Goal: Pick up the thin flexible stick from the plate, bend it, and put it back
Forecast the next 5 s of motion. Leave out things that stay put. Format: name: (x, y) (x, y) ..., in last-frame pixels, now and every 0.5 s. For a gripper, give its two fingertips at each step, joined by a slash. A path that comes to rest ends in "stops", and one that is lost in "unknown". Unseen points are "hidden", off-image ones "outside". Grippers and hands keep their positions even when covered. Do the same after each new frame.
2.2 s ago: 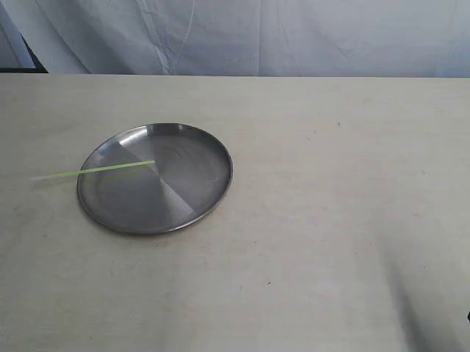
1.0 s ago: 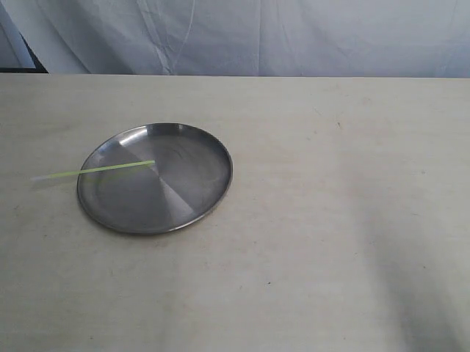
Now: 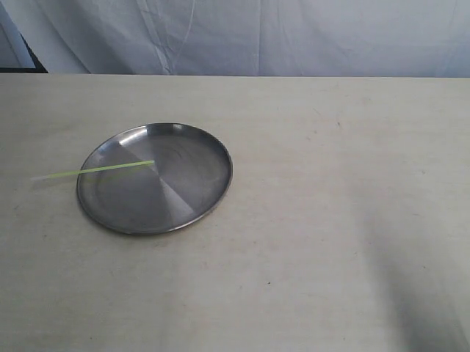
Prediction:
thin green glow stick: (93, 170) (93, 170) (93, 170) (93, 170) (93, 170) (93, 170) (92, 166) (118, 119) (169, 80) (277, 137) (295, 137)
robot's left gripper: outside (13, 130)/(37, 153) (45, 152)/(53, 180) (56, 165)/(61, 192) (59, 156)/(65, 184) (58, 157)/(65, 184) (59, 172)/(64, 191) (62, 132)/(64, 133) (158, 134)/(160, 135) (258, 207)/(259, 209) (270, 196)/(271, 197)
robot's right gripper: outside outside outside outside outside outside outside outside outside (371, 99)/(400, 126) (343, 67)/(368, 99)

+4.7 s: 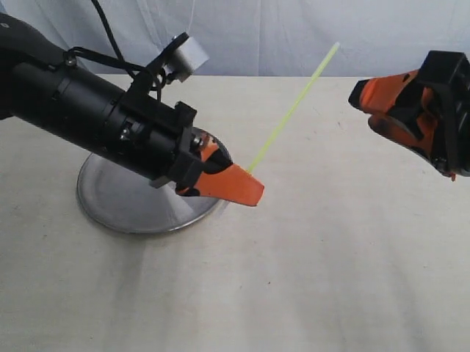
thin green glow stick: (279, 129) (305, 142) (322, 151) (325, 153) (329, 151) (333, 149) (338, 145) (343, 136) (347, 126) (349, 122) (350, 118)
robot's left gripper: (263, 198)/(265, 200) (284, 210)/(286, 211) (301, 229)/(302, 231) (304, 224)/(306, 226) (312, 210)/(314, 212) (317, 201)/(319, 203) (330, 182)/(331, 184) (337, 168)/(339, 170) (347, 154)/(348, 156) (352, 141)/(353, 143) (352, 140)/(353, 142)
robot's right gripper: (350, 86)/(377, 116) (326, 64)/(349, 97) (329, 91)/(330, 93) (335, 96)/(337, 97) (341, 97)/(343, 98) (345, 99)/(346, 100) (349, 103)/(351, 104) (349, 93)/(351, 94) (344, 94)/(346, 94) (338, 97)/(340, 98) (335, 100)/(336, 101)

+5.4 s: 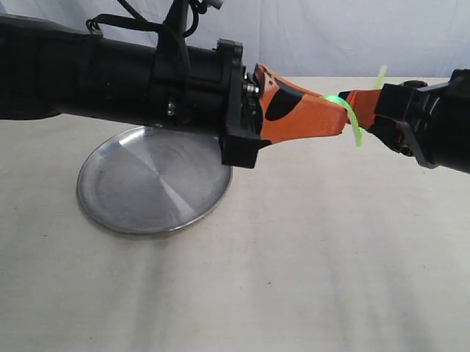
thin green glow stick: (351, 115) (347, 112) (342, 110) (338, 111) (326, 117) (324, 132) (327, 136) (330, 140) (334, 141) (339, 141) (347, 145)
robot's left gripper: (348, 121)/(350, 123) (340, 113)/(341, 114) (333, 112)/(335, 113) (324, 108)/(326, 110) (316, 107)/(317, 109) (318, 138)/(319, 139) (328, 144)/(329, 145) (340, 149)/(342, 151) (340, 148)/(341, 149) (343, 150)/(344, 151) (348, 156)/(349, 157)
robot's right gripper: (331, 102)/(332, 103) (324, 105)/(326, 106) (320, 107)/(322, 108) (322, 104)/(323, 105) (318, 103)/(320, 103) (310, 103)/(312, 104) (291, 112)/(292, 113) (285, 116)/(286, 116) (292, 113)/(293, 113) (302, 109)/(303, 109) (309, 107)/(311, 107)

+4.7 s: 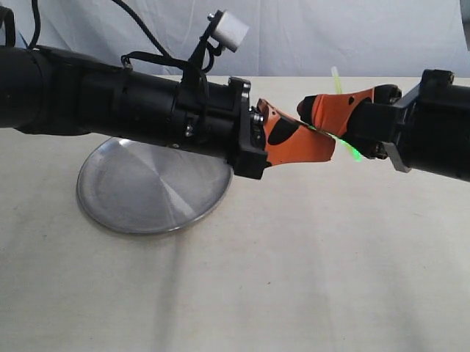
thin green glow stick: (342, 142) (351, 148) (365, 155) (366, 159) (369, 169) (371, 178) (373, 182) (366, 182) (364, 181) (361, 182) (359, 184)
robot's left gripper: (343, 151)/(344, 153) (361, 169)/(362, 170) (383, 190)/(383, 192) (385, 193)/(386, 195) (385, 193)/(386, 195) (378, 211)/(378, 213) (376, 216)/(377, 218) (343, 227)/(344, 229) (345, 217)/(346, 219) stops
robot's right gripper: (303, 109)/(304, 109) (318, 105)/(319, 105) (315, 109)/(316, 109) (307, 111)/(308, 111) (300, 116)/(301, 116) (299, 117)/(300, 118) (300, 116)/(301, 116) (292, 115)/(293, 115) (290, 114)/(292, 114) (287, 116)/(288, 117) (275, 128)/(276, 128)

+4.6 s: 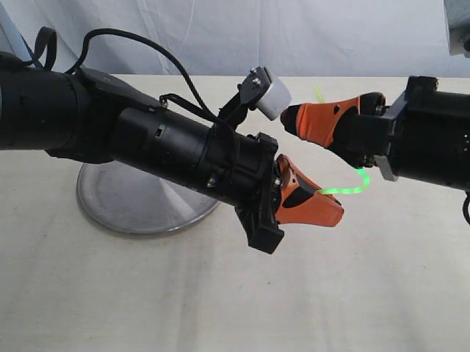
thin green glow stick: (361, 183) (358, 184) (357, 184) (356, 181) (356, 178) (356, 170) (323, 153) (265, 159) (206, 165) (160, 170) (160, 170)
robot's left gripper: (345, 217)/(346, 219) (345, 217)/(345, 219) (341, 221)/(341, 223) (334, 224)/(335, 226) (318, 212)/(333, 240) (258, 191)/(278, 219) (174, 118)/(174, 118) (74, 119)/(75, 119) (69, 121)/(69, 122) (32, 57)/(32, 57) (22, 67)/(23, 67)
robot's right gripper: (281, 122)/(282, 122) (275, 128)/(276, 128) (281, 126)/(282, 126) (288, 118)/(289, 118) (291, 117)/(292, 117) (314, 110)/(315, 110) (264, 86)/(265, 86) (154, 106)/(155, 107) (150, 116)/(163, 118) (171, 61)/(171, 61) (283, 133)/(283, 133)

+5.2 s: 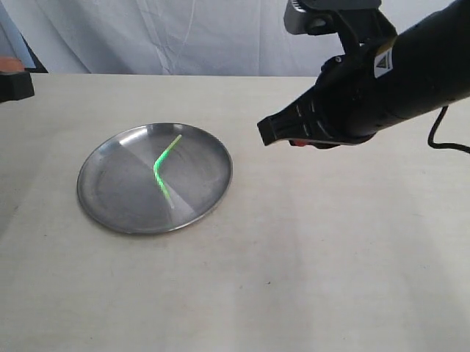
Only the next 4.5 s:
robot's left gripper: (22, 67)/(23, 67) (22, 67)/(23, 67) (23, 67)/(23, 67) (22, 67)/(23, 67) outside outside outside outside stops
robot's right gripper: (289, 134)/(289, 134) outside outside outside stops

